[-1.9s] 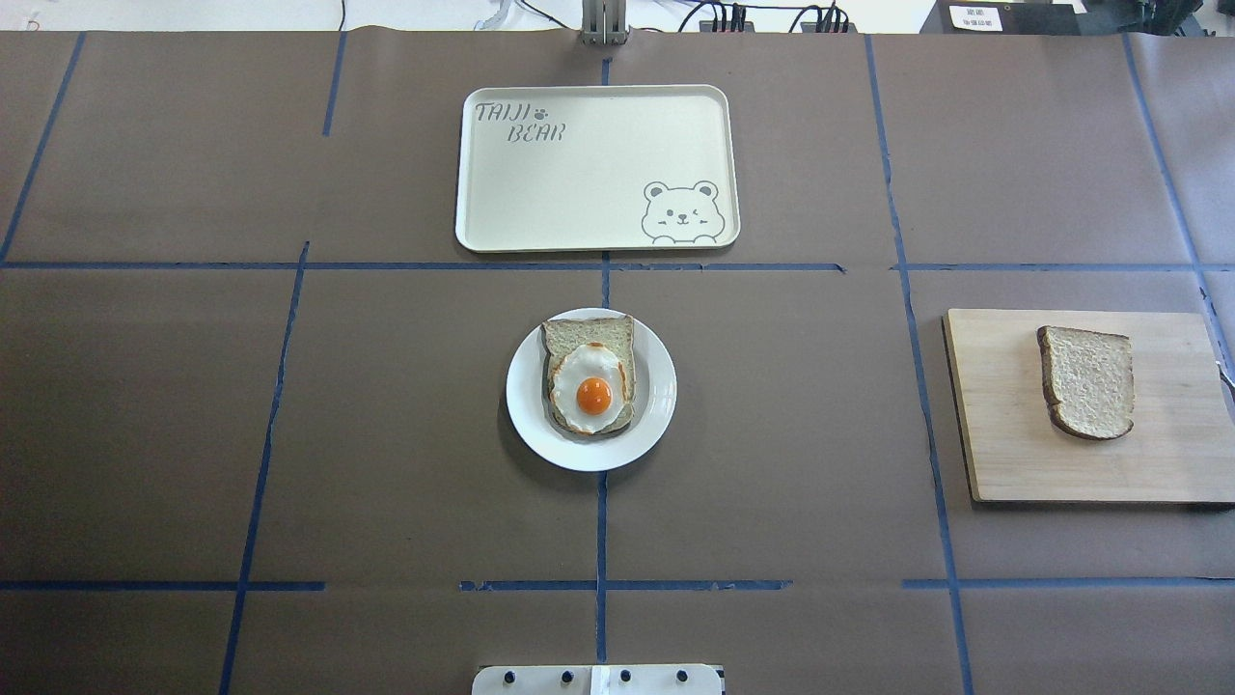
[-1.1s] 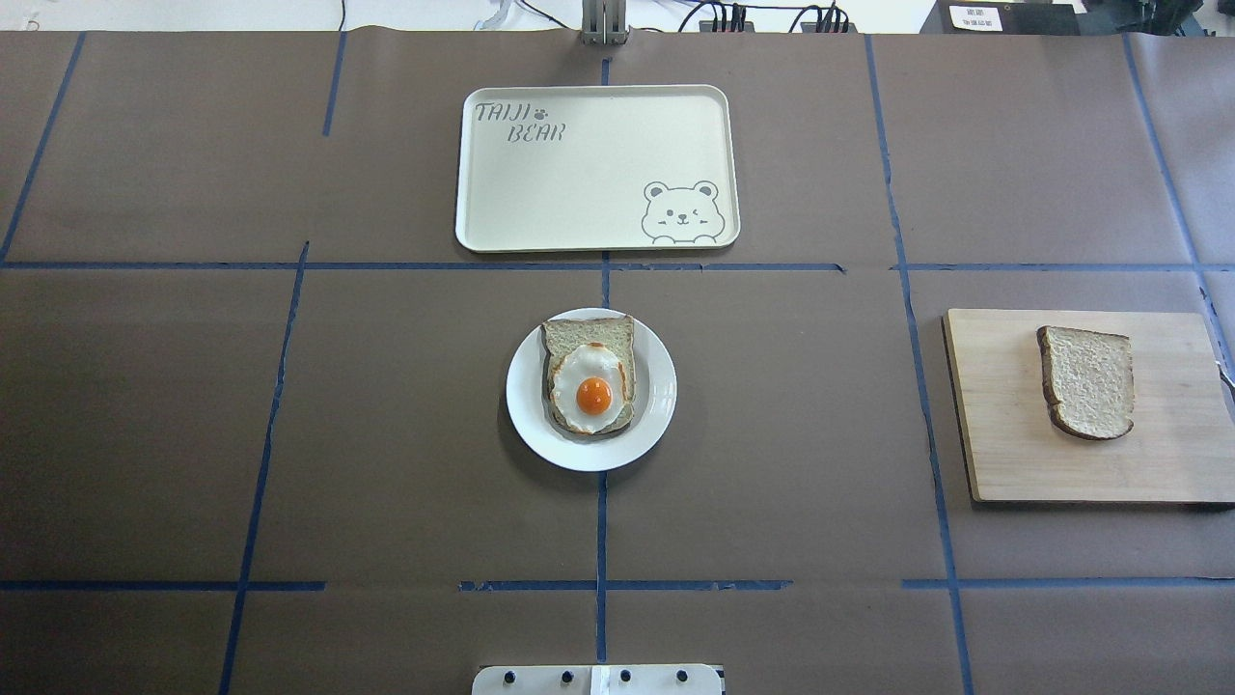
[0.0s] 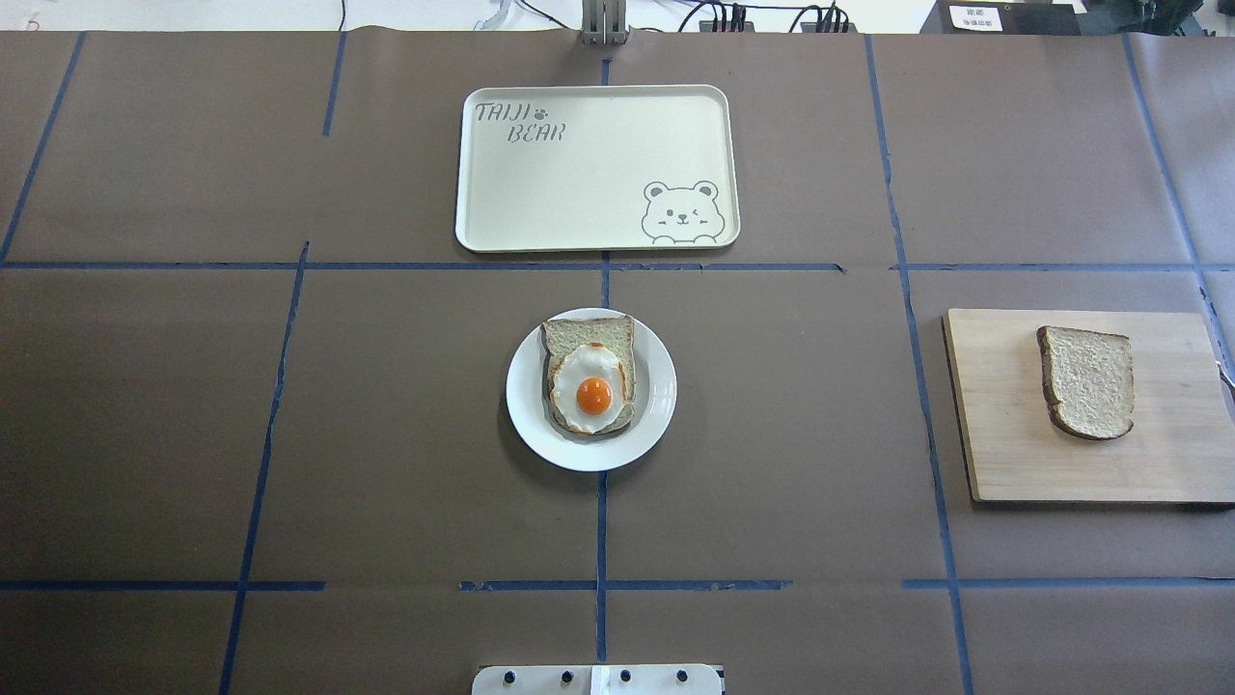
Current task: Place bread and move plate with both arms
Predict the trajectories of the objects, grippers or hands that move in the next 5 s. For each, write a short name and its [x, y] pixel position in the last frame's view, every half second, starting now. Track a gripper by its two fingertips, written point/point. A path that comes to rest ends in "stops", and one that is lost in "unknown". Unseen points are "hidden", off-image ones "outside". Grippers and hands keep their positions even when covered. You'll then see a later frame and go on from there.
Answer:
robot's right gripper: outside outside outside [1158, 332]/[1223, 342] [1124, 357]/[1187, 365] [1109, 372]/[1163, 377] [1103, 372]/[1150, 377] [1101, 374]/[1149, 379] [1104, 376]/[1142, 379] [1118, 376]/[1124, 377] [1112, 374]/[1116, 374]

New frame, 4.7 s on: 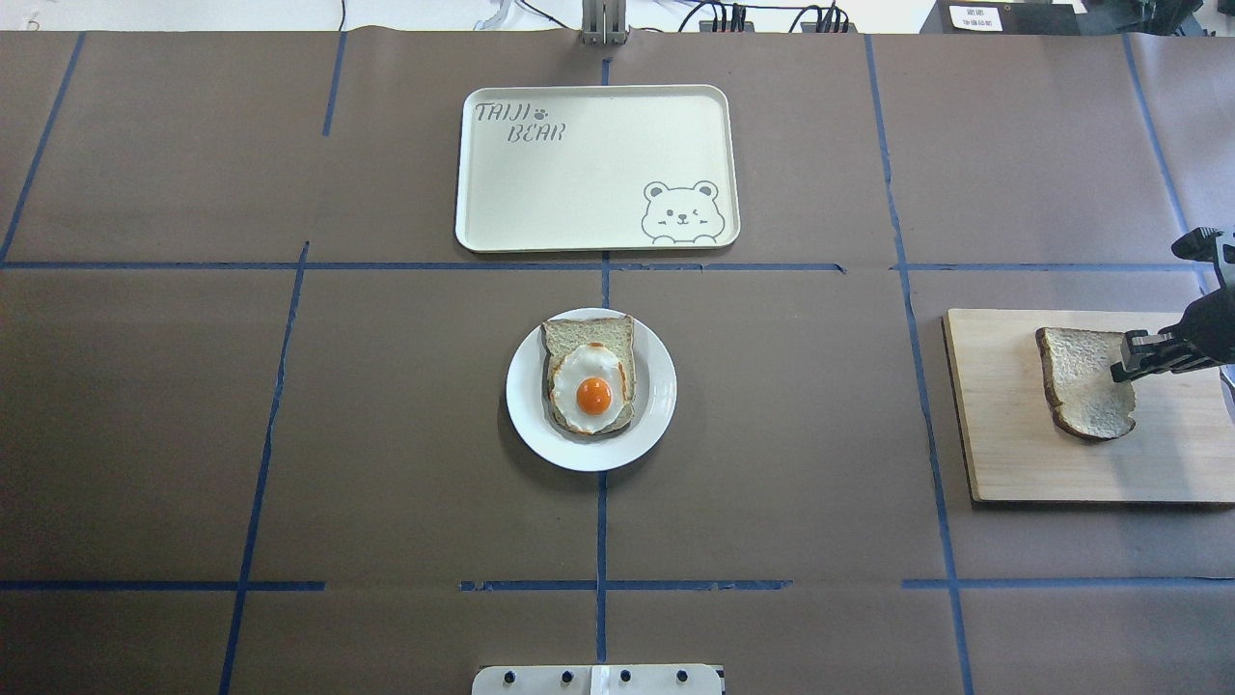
plain bread slice: [1086, 382] [1072, 347] [1058, 311] [930, 253] [711, 258] [585, 336] [578, 364] [587, 369] stops
robot's right gripper: [1116, 374]/[1121, 375] [1115, 365]/[1119, 365] [1095, 302]/[1098, 302] [977, 237]/[980, 239] [745, 254]/[749, 255] [616, 340]/[620, 341] [618, 360]/[622, 361] [627, 363]/[630, 364] [613, 351]/[655, 363] [648, 276]/[708, 301] [741, 218]/[809, 241]

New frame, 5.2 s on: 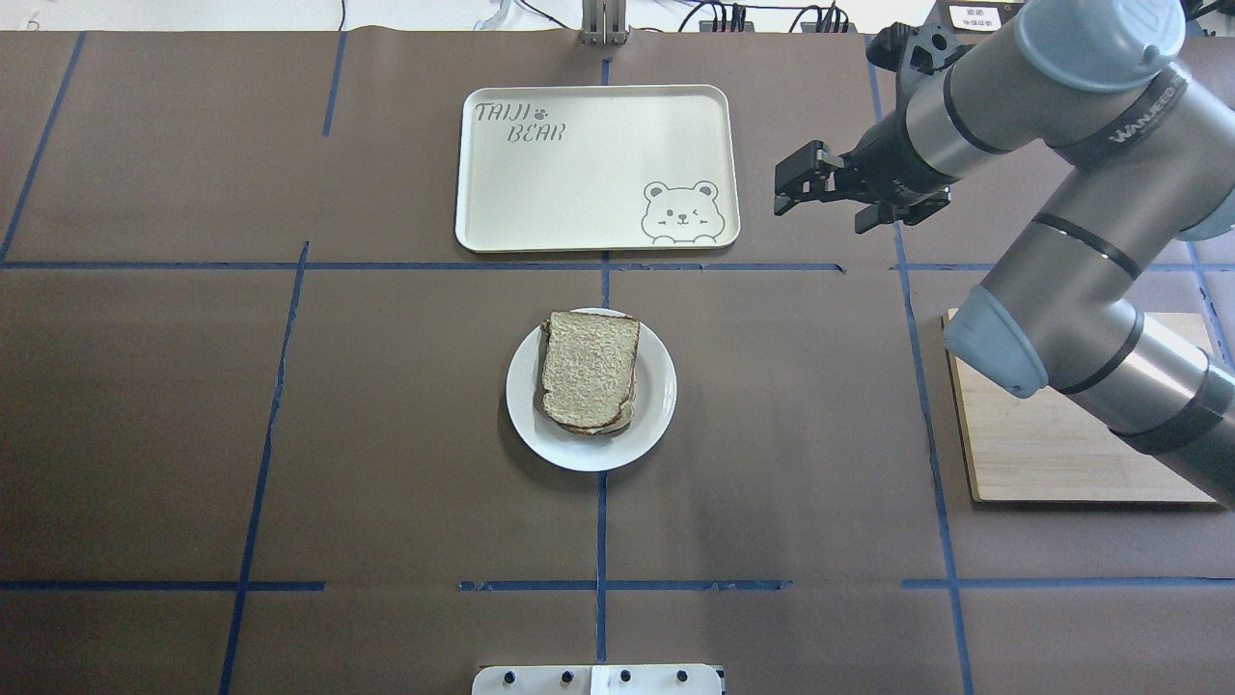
robot's left gripper: outside outside/[17, 201] [50, 210]/[102, 194] [150, 244]/[195, 221] [195, 261]/[230, 229] [265, 279]/[285, 241] [378, 317]/[395, 277] [456, 354]/[479, 320] [489, 366]/[512, 339] [497, 382]/[520, 358] [515, 401]/[538, 378]
robot's right gripper: [778, 210]/[851, 226] [878, 195]/[954, 200] [893, 189]/[970, 193] [898, 183]/[974, 188] [901, 176]/[978, 181] [904, 175]/[981, 180] [914, 180]/[991, 186] [926, 185]/[1003, 193] stops

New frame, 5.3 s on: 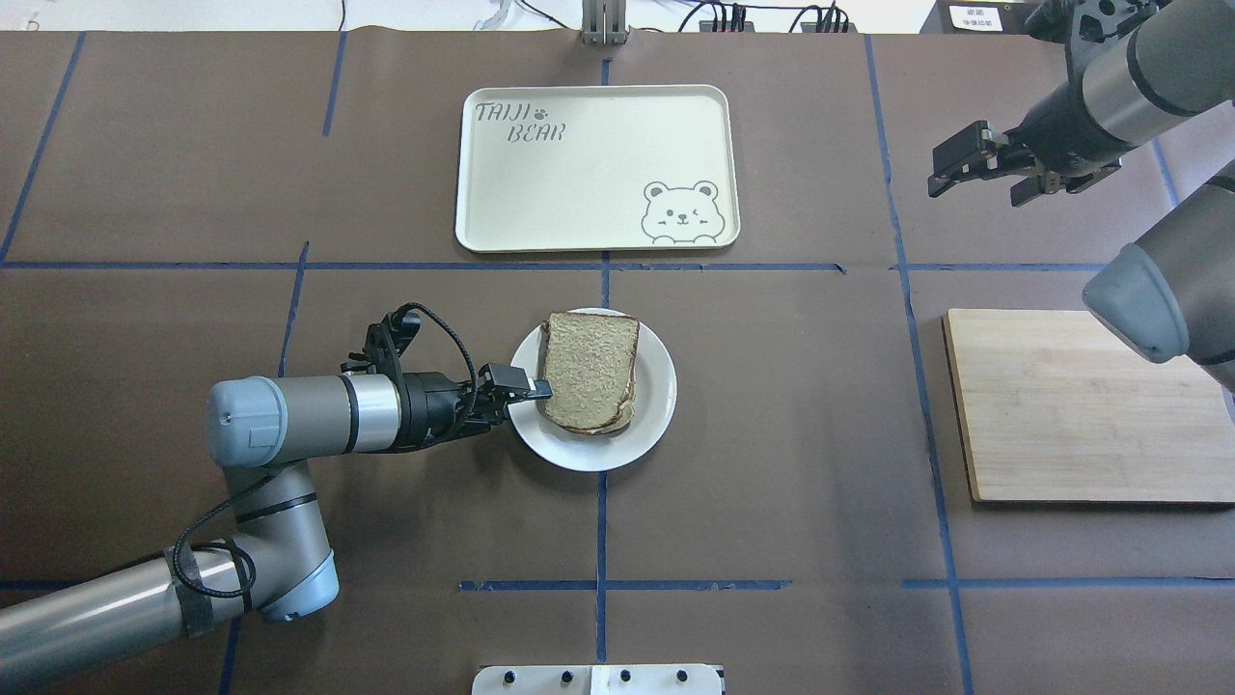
plain bread slice: [590, 369] [589, 374] [590, 374] [590, 373] [599, 350] [609, 323] [619, 296] [602, 205] [578, 134] stops
white round plate: [590, 388] [597, 388] [599, 387] [602, 386] [609, 366] [617, 342] [625, 317] [611, 224] [582, 152] [587, 141] [588, 143]
bread slice with fried egg: [589, 376] [593, 376] [595, 376] [598, 375] [605, 354] [613, 330] [621, 306] [605, 215] [578, 144] stops
robot's left gripper: [528, 409]/[550, 389] [536, 409]/[549, 397] [537, 408]/[550, 397] [539, 407]/[551, 397] [548, 402]/[549, 400] [563, 392]/[564, 390] [567, 338]/[568, 336] [563, 248]/[564, 246] [555, 186]/[556, 183] [563, 176]/[564, 173] [557, 196]/[569, 168]
robot's right gripper: [931, 190]/[1008, 198] [937, 196]/[1013, 204] [938, 197]/[1014, 205] [938, 197]/[1014, 205] [938, 197]/[1014, 205] [941, 201]/[1017, 208] [992, 213]/[1068, 213] [1078, 231]/[1153, 223] [1166, 251]/outside [1189, 253]/outside [1194, 253]/outside

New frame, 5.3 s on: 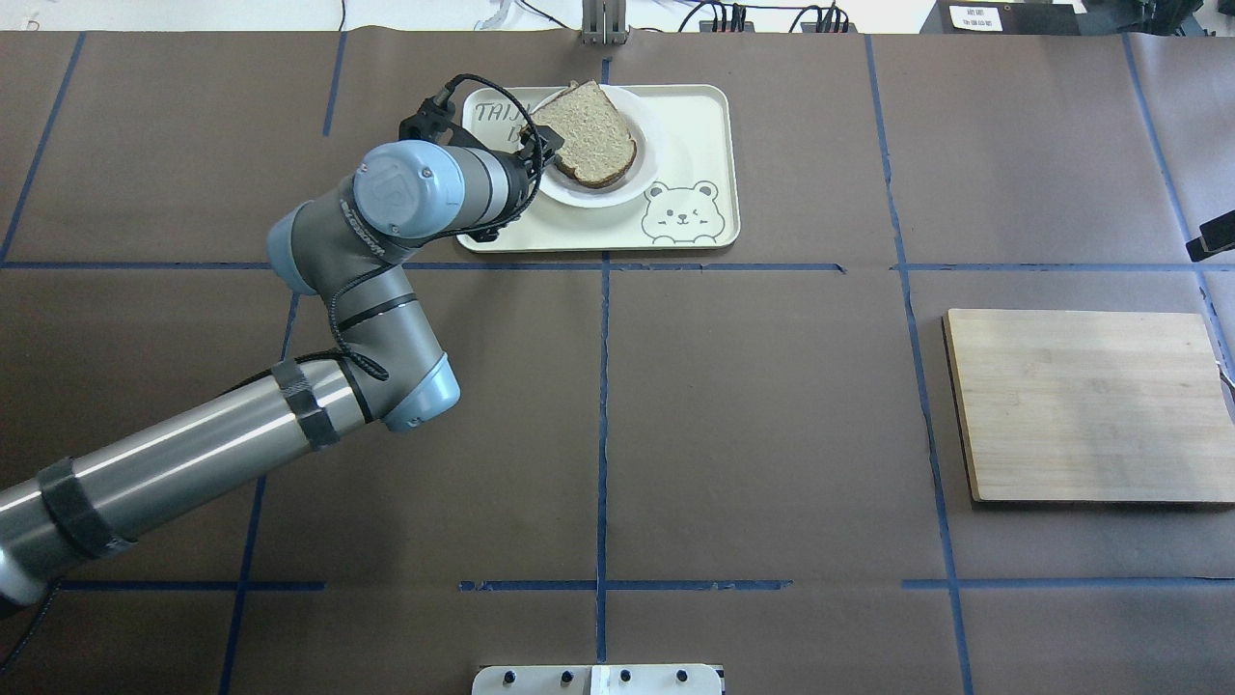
robot's left gripper: [517, 209]/[553, 160] [390, 212]/[452, 171] [160, 208]/[247, 199] outside outside outside outside outside stops
robot's right gripper: [1194, 252]/outside [1200, 264]/outside outside outside outside outside outside outside outside stops

